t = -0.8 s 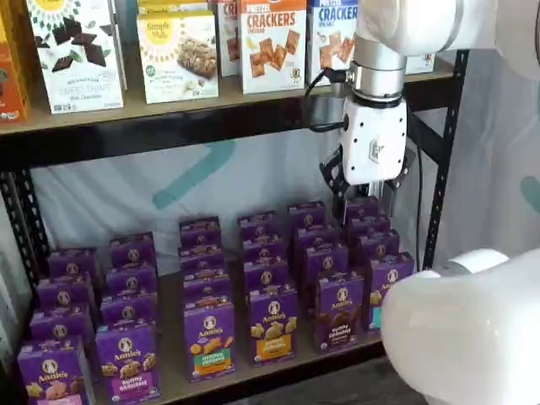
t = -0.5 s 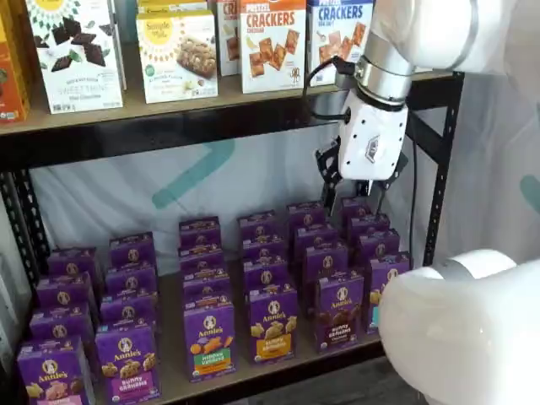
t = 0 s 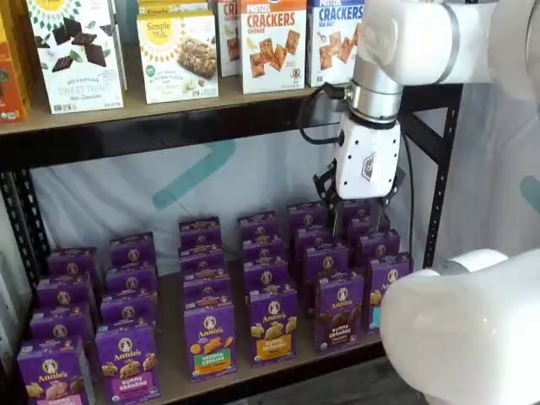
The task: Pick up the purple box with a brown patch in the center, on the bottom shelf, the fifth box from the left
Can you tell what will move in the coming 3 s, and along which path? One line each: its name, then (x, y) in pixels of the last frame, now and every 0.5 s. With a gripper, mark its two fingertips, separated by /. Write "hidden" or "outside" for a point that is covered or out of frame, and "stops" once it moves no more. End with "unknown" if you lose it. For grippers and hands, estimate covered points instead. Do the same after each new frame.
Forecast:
white gripper with black fingers: (332, 237)/(376, 232) (327, 251)/(371, 243) (329, 259)/(373, 249) (326, 272)/(369, 263) (323, 283)/(365, 276) (318, 293)/(362, 285) (318, 296)/(361, 288)

